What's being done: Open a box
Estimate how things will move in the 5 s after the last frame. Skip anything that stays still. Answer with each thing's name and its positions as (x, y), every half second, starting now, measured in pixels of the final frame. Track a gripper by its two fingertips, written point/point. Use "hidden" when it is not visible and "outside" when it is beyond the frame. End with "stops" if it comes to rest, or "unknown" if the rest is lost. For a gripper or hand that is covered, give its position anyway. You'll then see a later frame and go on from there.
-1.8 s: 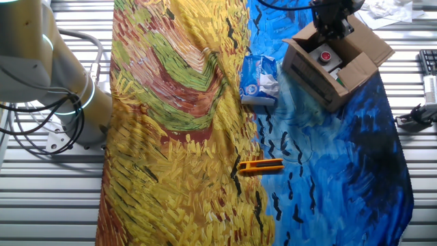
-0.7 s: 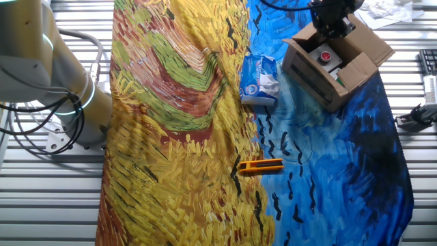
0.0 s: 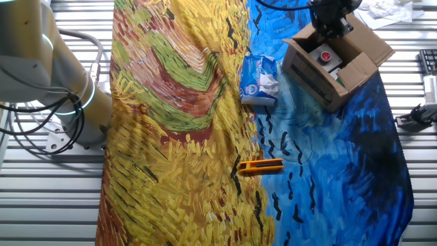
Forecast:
gripper: (318, 38)/(318, 38) (312, 30)/(312, 30) (303, 25)/(303, 25) (298, 19)/(298, 19) (296, 19)/(296, 19) (295, 23)/(295, 23) (298, 27)/(298, 27) (298, 28)/(298, 28) (298, 29)/(298, 29) (299, 24)/(299, 24) (299, 15)/(299, 15)

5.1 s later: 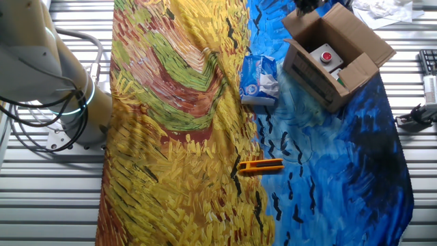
gripper: (300, 15)/(300, 15) (310, 20)/(310, 20) (317, 33)/(317, 33) (321, 43)/(321, 43) (321, 49)/(321, 49) (323, 51)/(323, 51) (328, 55)/(328, 55) (328, 55)/(328, 55) (328, 55)/(328, 55) (328, 55)/(328, 55) (331, 54)/(331, 54)

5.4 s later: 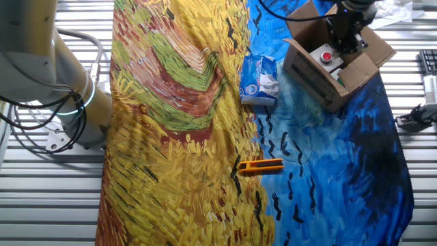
gripper: (335, 56)/(335, 56) (341, 60)/(341, 60) (346, 63)/(346, 63) (352, 65)/(352, 65) (360, 66)/(360, 66) (366, 69)/(366, 69) (371, 75)/(371, 75) (373, 81)/(373, 81) (374, 86)/(374, 86) stops

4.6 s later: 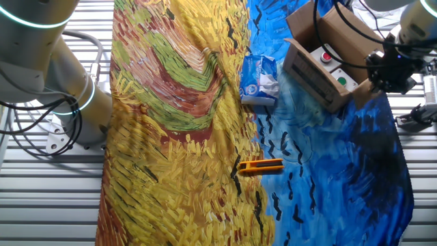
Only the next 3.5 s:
gripper: (373, 88)/(373, 88) (372, 87)/(372, 87) (369, 88)/(369, 88) (370, 87)/(370, 87) (375, 80)/(375, 80) (373, 65)/(373, 65) (354, 65)/(354, 65) (324, 74)/(324, 74)

